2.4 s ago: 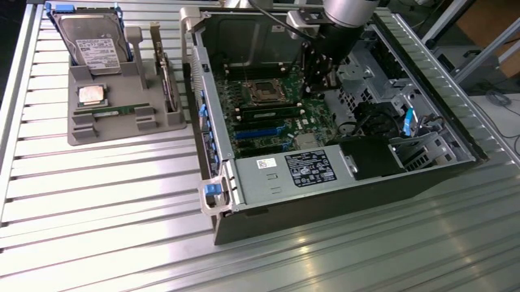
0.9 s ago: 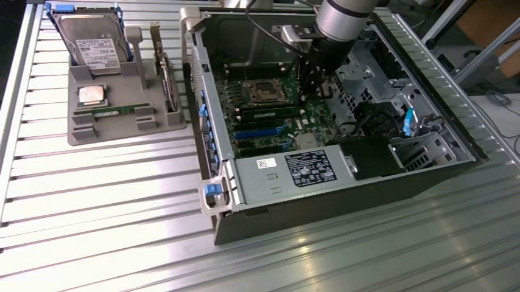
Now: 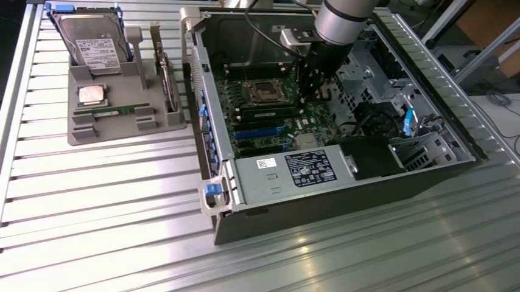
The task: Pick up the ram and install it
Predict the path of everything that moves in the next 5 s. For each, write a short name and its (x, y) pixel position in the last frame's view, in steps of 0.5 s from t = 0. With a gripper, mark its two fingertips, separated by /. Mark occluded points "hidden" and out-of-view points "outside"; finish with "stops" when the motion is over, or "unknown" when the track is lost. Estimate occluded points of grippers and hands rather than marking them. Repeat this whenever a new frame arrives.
gripper: (299, 163)/(299, 163) (298, 163)/(298, 163) (299, 161)/(299, 161) (287, 159)/(287, 159) (273, 158)/(273, 158) (252, 158)/(252, 158) (241, 160)/(241, 160) (240, 162)/(240, 162) (241, 159)/(241, 159) (248, 159)/(248, 159) (270, 159)/(270, 160)

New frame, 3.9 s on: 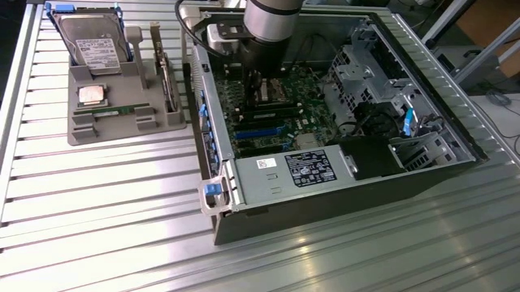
gripper: (241, 160)/(241, 160) (246, 159)/(246, 159) (265, 159)/(265, 159) (285, 160)/(285, 160) (295, 160)/(295, 160) (304, 159)/(304, 159) (309, 156)/(309, 156) (315, 152)/(315, 152) (320, 145)/(320, 145) stops

